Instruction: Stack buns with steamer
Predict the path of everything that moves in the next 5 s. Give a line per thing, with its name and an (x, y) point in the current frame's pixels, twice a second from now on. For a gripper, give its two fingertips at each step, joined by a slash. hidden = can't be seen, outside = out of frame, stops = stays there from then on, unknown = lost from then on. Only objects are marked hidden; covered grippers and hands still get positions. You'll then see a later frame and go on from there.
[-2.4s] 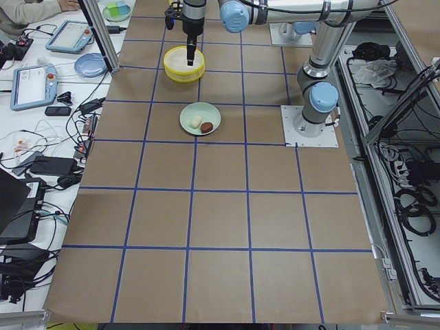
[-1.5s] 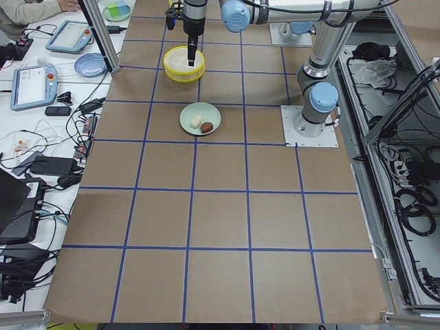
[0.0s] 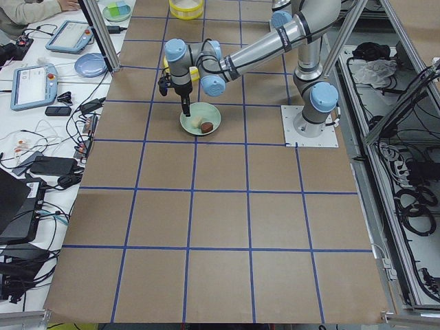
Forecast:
white bun: (196, 122) (196, 122) (196, 122) (183, 110) (176, 86) (173, 58) hidden hidden hidden hidden hidden
yellow steamer tier: (186, 6) (186, 6) (186, 6) (187, 6) (188, 5) (188, 2) (187, 2) (186, 3) (185, 6) (184, 16) (182, 35)
robot's left gripper: (188, 117)/(188, 103) (192, 125)/(192, 112) (199, 124)/(199, 118) (188, 115)/(187, 113) (170, 84)/(170, 82) (174, 58)/(173, 57) (187, 61)/(186, 58) (185, 61)/(178, 47) (175, 78)/(170, 62) (184, 106)/(186, 92) (196, 123)/(202, 110)
robot's right gripper: outside outside outside outside outside outside outside outside outside (190, 5)/(190, 5) (190, 27)/(191, 26)

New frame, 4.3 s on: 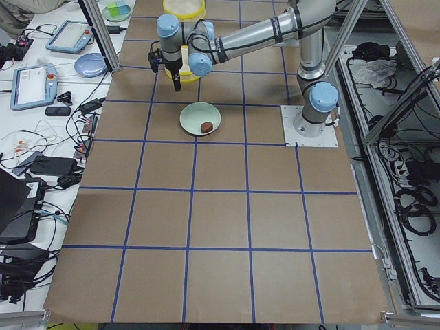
brown bun: (207, 127) (207, 127) (207, 127) (206, 127) (205, 127) (196, 120) (182, 107) (177, 94) (174, 83) (174, 73) (176, 64)
yellow steamer tier: (184, 8) (183, 27) (182, 41) (182, 45) (182, 50) (182, 52) stops
robot's left gripper: (179, 94)/(178, 80) (193, 119)/(198, 105) (200, 128)/(207, 116) (203, 132)/(210, 120) (205, 131)/(208, 126) (194, 124)/(195, 122) (182, 110)/(183, 108) (176, 95)/(176, 93) (173, 82)/(173, 80) (172, 75)/(172, 74) (172, 69)/(172, 67)
robot's right gripper: outside (191, 18)/(192, 17) (190, 36)/(190, 35) (190, 40)/(190, 39) (190, 42)/(191, 41) (191, 43)/(191, 42) (191, 43)/(191, 42) (191, 43)/(192, 42) (191, 42)/(192, 41) (191, 43)/(192, 42) (188, 43)/(193, 36)

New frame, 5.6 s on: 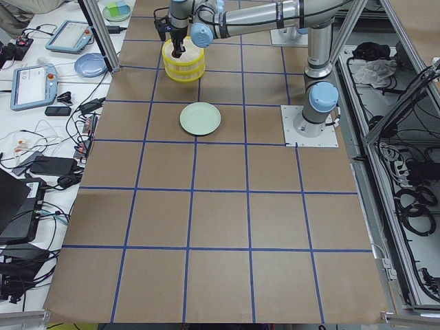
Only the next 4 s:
robot's left gripper: (177, 55)/(176, 53) (175, 51)/(174, 48) (179, 54)/(173, 44) (179, 54)/(171, 39) (177, 67)/(174, 53) (187, 76)/(188, 63) (204, 66)/(204, 53) (207, 62)/(207, 48) (207, 63)/(206, 49)
robot's right gripper: (194, 19)/(199, 11) outside outside stops

